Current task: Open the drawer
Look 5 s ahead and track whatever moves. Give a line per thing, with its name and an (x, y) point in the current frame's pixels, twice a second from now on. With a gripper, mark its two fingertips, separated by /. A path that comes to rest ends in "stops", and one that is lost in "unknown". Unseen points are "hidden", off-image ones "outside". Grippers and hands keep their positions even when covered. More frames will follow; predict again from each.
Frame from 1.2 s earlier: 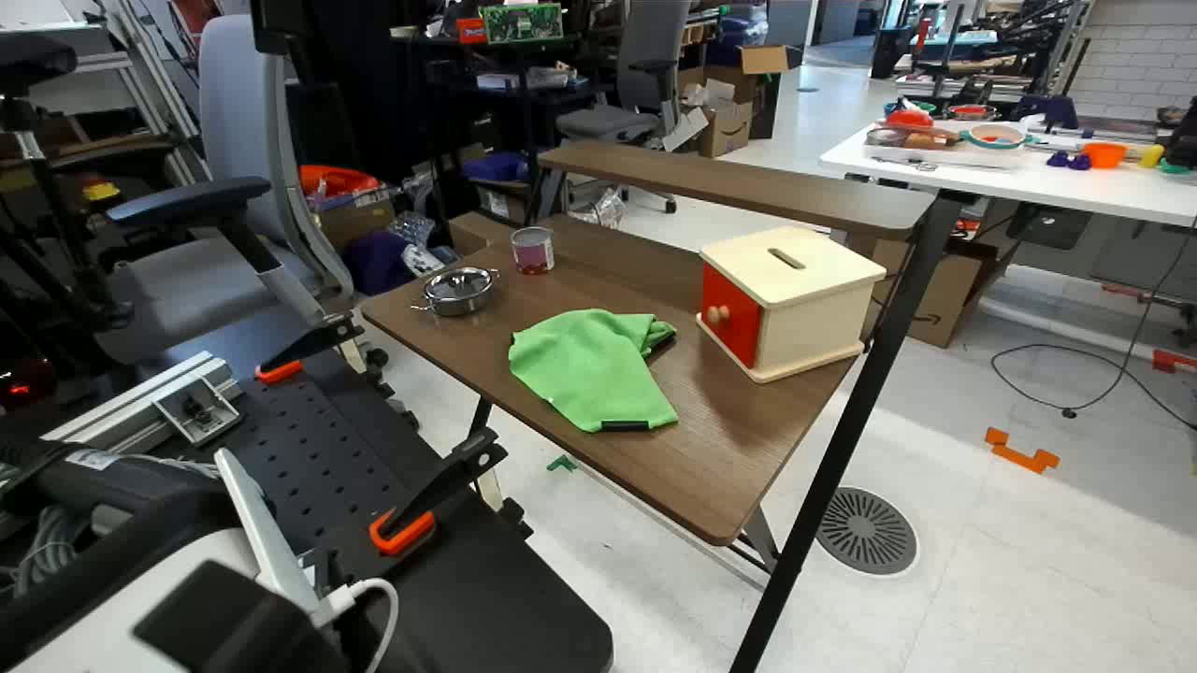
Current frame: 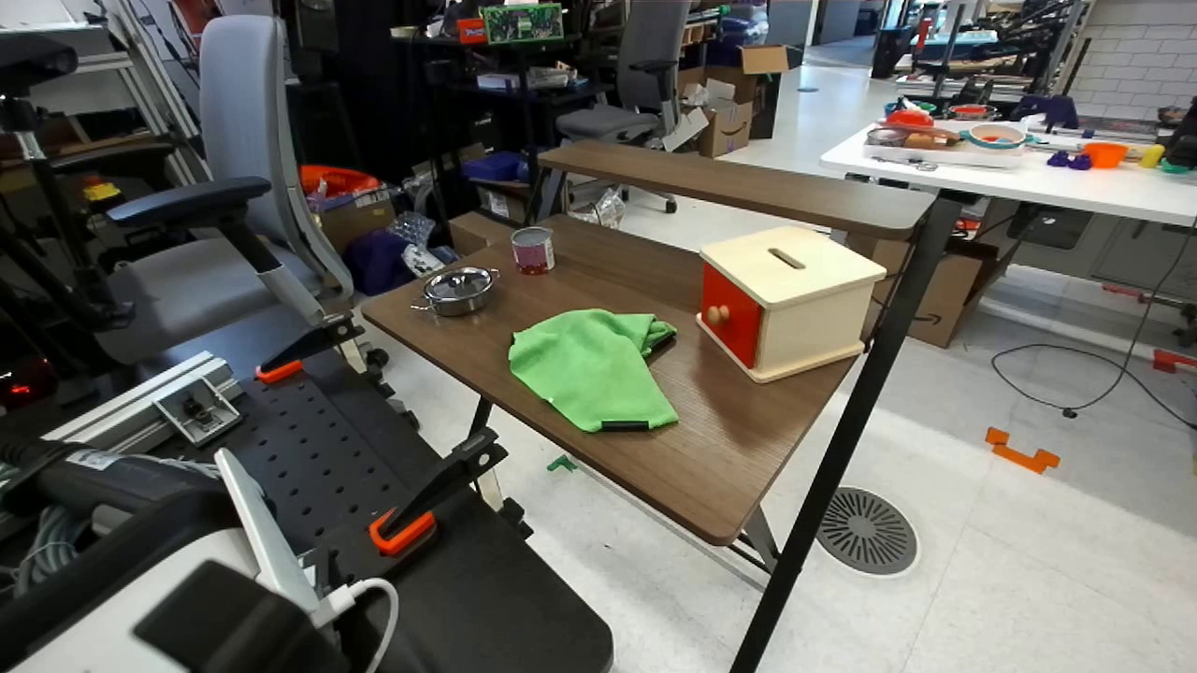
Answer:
gripper: (323, 50)/(311, 73) (456, 149)/(437, 153) (588, 180)/(563, 165) (678, 237)/(646, 210) (701, 293)/(668, 260) (711, 308)/(683, 271) (720, 322)/(693, 284) (726, 329)/(700, 294) (720, 330)/(710, 316) (720, 331)/(712, 321) (712, 335)/(704, 324)

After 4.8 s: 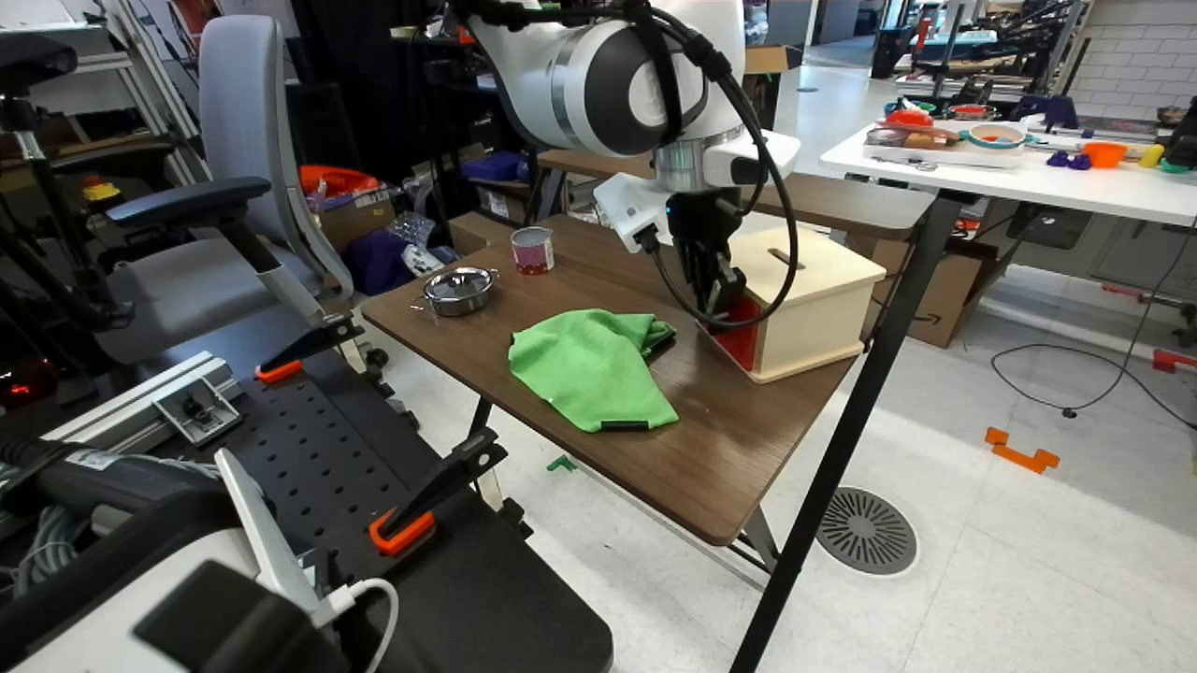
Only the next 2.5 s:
wooden drawer with red front: (757, 312) (739, 318) (716, 323) (701, 328) stops
green cloth: (593, 368) (592, 369) (582, 372) (568, 376) stops
gripper: (717, 333)/(709, 322) (698, 338)/(689, 328) (670, 345)/(662, 335) (650, 351)/(642, 341) (621, 386)/(606, 362) (610, 369)/(589, 335)

